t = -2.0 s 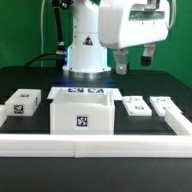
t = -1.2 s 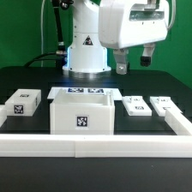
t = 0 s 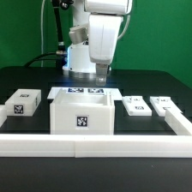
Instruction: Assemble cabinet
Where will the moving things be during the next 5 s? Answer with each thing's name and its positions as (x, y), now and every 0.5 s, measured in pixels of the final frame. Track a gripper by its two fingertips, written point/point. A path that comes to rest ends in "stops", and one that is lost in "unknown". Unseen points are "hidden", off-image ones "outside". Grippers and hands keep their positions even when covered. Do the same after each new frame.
white cabinet body: (82, 113) (82, 113) (82, 113) (82, 113) (82, 113) (82, 113) (81, 112) (80, 112) (86, 113) (102, 116) (118, 119)
gripper: (101, 83)/(104, 74) (101, 83)/(104, 74) (99, 93)/(101, 82) (97, 99)/(100, 88) (96, 101)/(98, 89) (95, 107)/(98, 94) (96, 102)/(97, 99) (97, 101)/(97, 100) (98, 102)/(97, 101) (104, 106)/(104, 106) (118, 108)/(118, 107)

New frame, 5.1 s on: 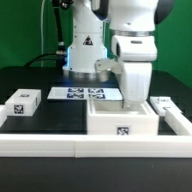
white cabinet body: (121, 120) (135, 121) (148, 121) (151, 121) stops
gripper: (124, 109)/(124, 108) (148, 111)/(147, 110) (153, 110)/(153, 110) (154, 113)/(151, 107) (156, 117)/(148, 104) (156, 105)/(148, 94) (156, 94)/(150, 85) (159, 92)/(153, 84) (162, 93)/(155, 85) (166, 102)/(159, 93) (165, 106)/(159, 97)

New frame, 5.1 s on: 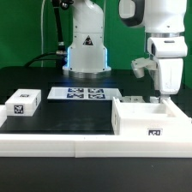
white cabinet door: (165, 106) (166, 107) (166, 107) (162, 97) (148, 91) (147, 92) (149, 93) (149, 93) (149, 94) stops
gripper: (164, 105)/(159, 98) (161, 103)/(161, 102) (161, 103)/(161, 102) (159, 94)/(159, 93) (141, 86)/(140, 85) (139, 86)/(139, 85) (143, 88)/(143, 88) (144, 87)/(144, 87) (143, 88)/(143, 87) (142, 92)/(142, 91) (142, 92)/(142, 91)

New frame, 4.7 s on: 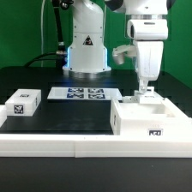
white cabinet door: (149, 96) (149, 96) (149, 96) (149, 96) (149, 96) (151, 93) (151, 93) (152, 97) (154, 100) (158, 104) (162, 108)
gripper: (142, 92)/(142, 91) (142, 92)/(142, 91) (142, 92)/(142, 91) (142, 92)/(142, 91) (143, 92)/(142, 91) (145, 90)/(144, 89) (146, 87)/(146, 86) (146, 90)/(146, 89) (147, 94)/(146, 93) (151, 97)/(150, 96) (153, 102)/(153, 101)

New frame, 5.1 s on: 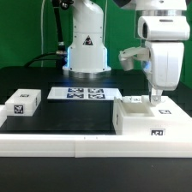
gripper: (155, 103)/(154, 102) (157, 105)/(156, 104) (158, 108)/(154, 101) (159, 111)/(153, 99) (152, 85)/(146, 77) (146, 82)/(141, 74) (143, 86)/(139, 78) (140, 98)/(136, 88) (138, 103)/(135, 92) (137, 105)/(135, 95) (136, 101)/(135, 99)

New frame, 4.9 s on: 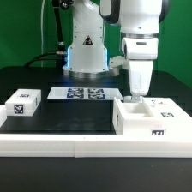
white cabinet door: (136, 106) (135, 100) (134, 93) (128, 87) (128, 89) (129, 89) (129, 90) (130, 90) (129, 92) (129, 93) (129, 93)
gripper: (136, 102)/(135, 99) (136, 100)/(135, 100) (134, 88)/(134, 87) (127, 81)/(127, 80) (129, 84)/(129, 83) (128, 84)/(128, 83) (129, 84)/(129, 83) (129, 84)/(129, 83) (129, 86)/(129, 85) stops

